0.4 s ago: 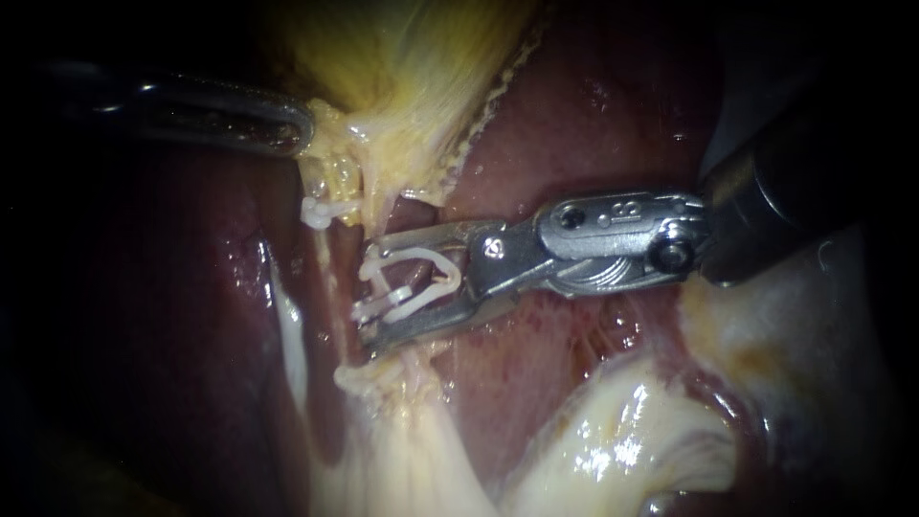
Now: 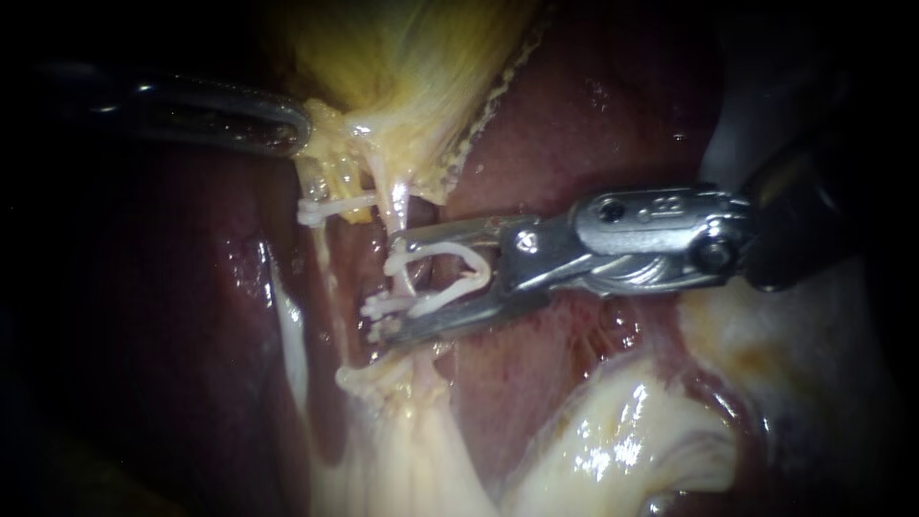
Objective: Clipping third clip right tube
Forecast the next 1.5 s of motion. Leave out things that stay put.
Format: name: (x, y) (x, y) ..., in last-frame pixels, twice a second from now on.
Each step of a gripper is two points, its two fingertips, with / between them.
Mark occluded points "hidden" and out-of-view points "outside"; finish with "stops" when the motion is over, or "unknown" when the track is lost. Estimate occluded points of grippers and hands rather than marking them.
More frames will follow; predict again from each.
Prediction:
white surgical clip: (439, 279) (501, 251) (428, 243) (420, 215)
right gripper: (391, 244)/(375, 337) (452, 217)/(437, 303) (381, 220)/(381, 276) (364, 199)/(361, 248)

